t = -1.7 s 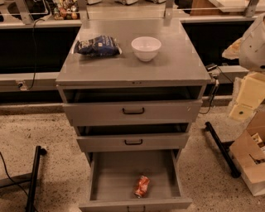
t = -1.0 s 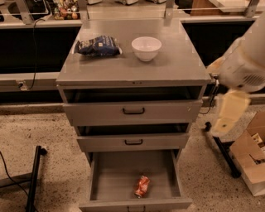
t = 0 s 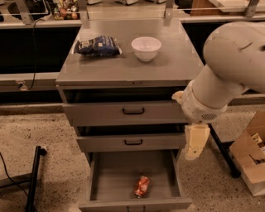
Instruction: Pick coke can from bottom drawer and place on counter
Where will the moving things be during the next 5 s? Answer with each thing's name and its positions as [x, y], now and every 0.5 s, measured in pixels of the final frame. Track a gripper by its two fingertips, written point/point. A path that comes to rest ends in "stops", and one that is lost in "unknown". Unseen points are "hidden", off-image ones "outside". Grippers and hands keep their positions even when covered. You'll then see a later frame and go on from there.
robot gripper: [172, 97]/[189, 159] [161, 109]/[183, 164] [149, 121]/[177, 170] [148, 128]/[178, 173] [147, 140]/[179, 177] [144, 149]/[176, 181] [138, 155]/[170, 182] [135, 163]/[166, 185] [134, 167]/[164, 187] [132, 169]/[162, 188] [132, 173]/[160, 190]

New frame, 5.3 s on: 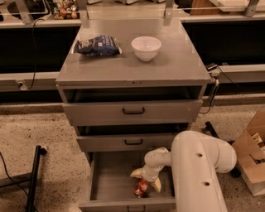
red coke can: [142, 186] [142, 187] [143, 188] [143, 187] [144, 184] [149, 180] [157, 170] [165, 159] [174, 147] [181, 137] [181, 134]
robot gripper: [130, 176]/[159, 192] [133, 180]/[155, 193] [135, 183]/[151, 193] [137, 184]/[149, 192] [138, 178]/[150, 188] [143, 175]/[155, 184] [149, 165]/[162, 173] [158, 154]/[172, 162] [166, 143]/[181, 151] [172, 133]/[189, 141] [171, 129]/[189, 137]

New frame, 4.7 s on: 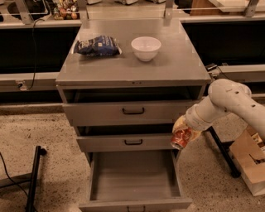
red coke can: [182, 137] [181, 132] [180, 115] [178, 93] [174, 72] [170, 59] [165, 59] [166, 60] [165, 59] [162, 58] [157, 59]
robot gripper: [172, 133]/[189, 141] [171, 127]/[189, 135] [170, 111]/[190, 117] [168, 89]/[188, 95] [164, 68]/[182, 79] [160, 54]/[177, 69] [155, 54]/[171, 70] [157, 54]/[173, 70] [157, 54]/[172, 70] [153, 49]/[170, 70] [149, 41]/[172, 75]

